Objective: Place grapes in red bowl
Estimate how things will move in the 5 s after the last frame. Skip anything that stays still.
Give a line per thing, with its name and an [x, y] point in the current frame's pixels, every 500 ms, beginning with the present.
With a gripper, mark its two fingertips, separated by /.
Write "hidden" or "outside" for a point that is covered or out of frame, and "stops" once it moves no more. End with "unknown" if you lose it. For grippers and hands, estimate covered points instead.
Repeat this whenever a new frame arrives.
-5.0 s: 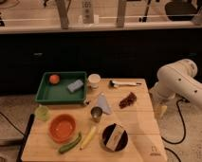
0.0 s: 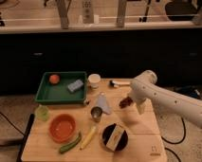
robot's right gripper: [141, 113]/[129, 97] [139, 113]/[127, 98] [139, 114]/[125, 99] [138, 115]/[124, 100] [138, 115]/[123, 101] [137, 116]/[123, 102] [137, 116]/[122, 102] [137, 116]/[121, 103] [136, 117]/[121, 104] [136, 117]/[120, 104] [135, 118]/[119, 105]

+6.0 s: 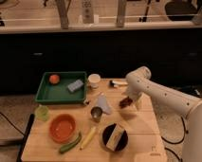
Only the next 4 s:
bunch of red grapes: [128, 101] [126, 100] [124, 100] [123, 100] [121, 100] [119, 100] [117, 99] [116, 99] [114, 99]
robot's right gripper: [138, 110]/[124, 96] [138, 108]/[126, 97] [134, 106]/[131, 102] [134, 104]/[133, 103] [134, 102]/[133, 101] [131, 100]/[130, 99] [126, 99]/[125, 98] [122, 98]/[121, 97] [118, 98]/[116, 97]

